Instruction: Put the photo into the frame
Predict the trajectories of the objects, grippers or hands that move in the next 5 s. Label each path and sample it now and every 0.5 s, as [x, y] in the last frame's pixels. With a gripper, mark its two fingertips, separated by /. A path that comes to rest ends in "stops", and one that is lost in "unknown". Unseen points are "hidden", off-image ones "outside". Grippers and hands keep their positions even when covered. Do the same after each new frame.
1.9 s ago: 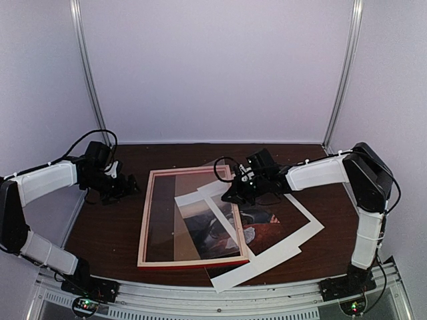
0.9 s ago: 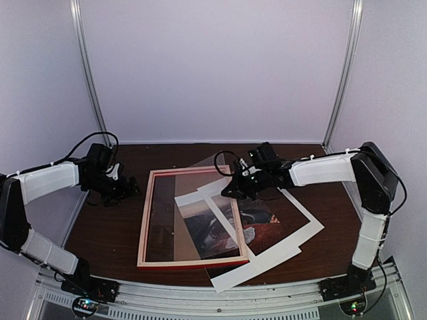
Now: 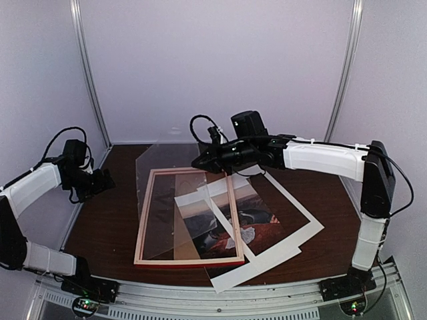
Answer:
clear acrylic sheet: [173, 194] [172, 201] [172, 208] [177, 209] [181, 210] [184, 210] [186, 211] stops
robot's left gripper: [94, 196]/[115, 186] [89, 195]/[110, 185] [78, 189]/[99, 178] [95, 197]/[115, 187] [107, 197]/[127, 190] [109, 200]/[129, 192] [110, 200]/[131, 192] [112, 200]/[132, 193] stops
robot's right gripper: [192, 165]/[192, 165] [177, 145]/[177, 145] [195, 187]/[195, 187] [211, 200]/[211, 200] [214, 197]/[214, 197] [215, 197]/[215, 197] [217, 199]/[217, 199] stops

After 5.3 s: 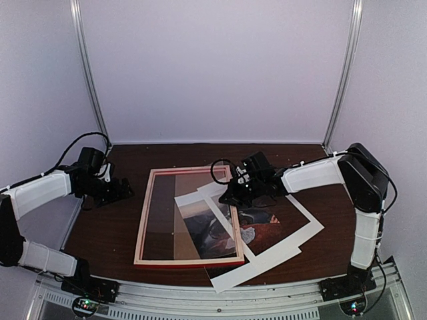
robot's left gripper: [114, 201]/[134, 194] [114, 201]/[134, 194] [114, 201]/[134, 194] [114, 201]/[134, 194] [114, 201]/[134, 194] [114, 201]/[134, 194] [114, 201]/[134, 194] [115, 201]/[135, 194] [118, 205]/[139, 198] [121, 204]/[141, 198] [123, 205]/[144, 198]
robot's right gripper: [220, 200]/[220, 200] [220, 200]/[221, 200] [220, 200]/[221, 200] [221, 200]/[221, 200] [221, 200]/[221, 200] [221, 200]/[221, 200] [220, 199]/[220, 199] [216, 196]/[216, 196] [214, 193]/[214, 193] [213, 194]/[213, 194] [210, 194]/[215, 196]

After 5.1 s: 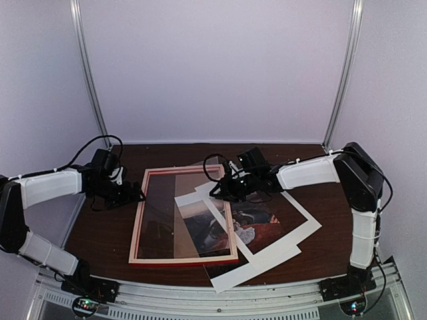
clear acrylic sheet: [182, 209] [184, 212] [184, 213] [184, 213] [184, 213] [184, 213] [184, 213] [184, 213] [184, 213] [181, 212] [172, 211]
red wooden picture frame: [184, 212] [184, 212] [184, 212] [184, 212] [184, 212] [184, 212] [184, 212] [184, 212] [184, 212] [181, 212] [172, 210]
robot's left gripper: [125, 205]/[145, 199] [142, 206]/[163, 201] [166, 211]/[188, 208] [168, 214]/[189, 212] [168, 214]/[190, 212] [168, 214]/[189, 212] [161, 203]/[184, 204] [131, 195]/[151, 200] [132, 208]/[142, 210] [134, 209]/[140, 210] [125, 203]/[130, 203]
robot's right gripper: [210, 195]/[215, 197] [209, 196]/[219, 201] [209, 197]/[222, 202] [210, 198]/[223, 203] [211, 199]/[225, 203] [216, 199]/[231, 202] [223, 193]/[238, 194] [249, 197]/[265, 197] [251, 203]/[267, 203] [256, 203]/[271, 203] [270, 194]/[286, 195]

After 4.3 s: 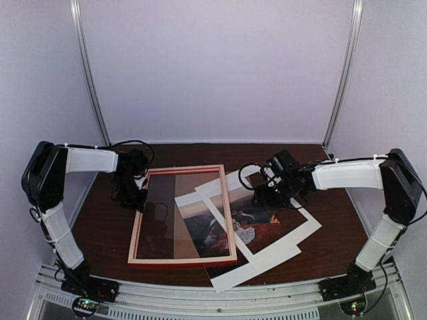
clear acrylic sheet: [183, 213] [175, 211] [167, 210] [161, 209] stops
red wooden picture frame: [183, 212] [175, 211] [167, 209] [161, 209] stops
white mat border: [256, 211] [255, 210] [255, 210] [256, 212] [259, 216] [262, 220] [263, 221] [264, 221] [266, 220] [267, 215] [268, 212]
robot's left gripper: [134, 210]/[142, 211] [128, 206]/[134, 206] [119, 200]/[126, 200] [123, 184]/[140, 180] [171, 190]/[189, 191] [213, 215]/[231, 221] [216, 228]/[233, 232] [218, 227]/[235, 230] [223, 221]/[237, 222] [226, 211]/[240, 210] [226, 210]/[240, 210]
robot's right gripper: [252, 203]/[268, 203] [263, 196]/[278, 198] [284, 185]/[300, 186] [288, 197]/[304, 196] [298, 211]/[306, 211] [309, 226]/[314, 227] [305, 222]/[315, 223] [298, 217]/[311, 217] [298, 216]/[307, 217] stops

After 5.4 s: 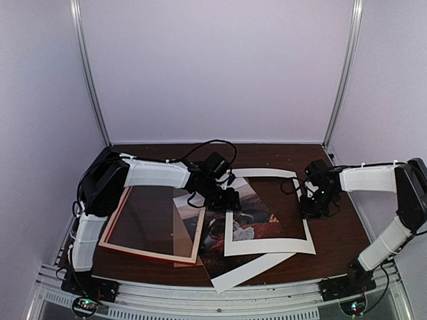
white mat border: [268, 210] [270, 206] [271, 202] [272, 199] [270, 202] [267, 205] [254, 203] [197, 186] [165, 201] [158, 206] [159, 203]
robot's left gripper: [227, 210]/[240, 210] [222, 210]/[238, 211] [225, 207]/[241, 206] [236, 202]/[246, 196] [238, 193]/[243, 189] [240, 191]/[240, 191] [231, 185]/[231, 185] [173, 161]/[173, 161] [135, 176]/[135, 176] [126, 183]/[126, 183] [129, 183]/[129, 183]
robot's right gripper: [302, 217]/[304, 217] [305, 216]/[305, 216] [306, 213]/[306, 213] [306, 213]/[306, 213] [307, 213]/[307, 213] [306, 212]/[307, 212] [300, 197]/[312, 199] [297, 196]/[309, 198] [292, 199]/[304, 201] [291, 201]/[303, 203] [290, 202]/[302, 204]

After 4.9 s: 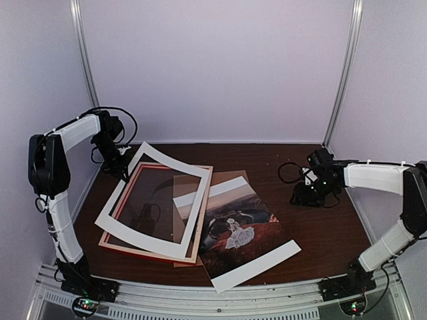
robot's left gripper: [128, 182]/[128, 182] [131, 185]/[131, 185] [129, 190]/[129, 190] [129, 190]/[129, 190] [129, 186]/[129, 186] [130, 189]/[130, 189] [124, 190]/[133, 189] [118, 190]/[129, 190] [119, 190]/[131, 190] [128, 189]/[145, 184] [134, 186]/[150, 177]
robot's right gripper: [291, 202]/[302, 204] [290, 203]/[302, 204] [290, 204]/[301, 205] [289, 205]/[300, 207] [288, 207]/[299, 208] [287, 207]/[298, 208] [286, 208]/[298, 209] [286, 208]/[297, 209] [282, 210]/[294, 211] [271, 219]/[282, 220] [267, 222]/[276, 223]

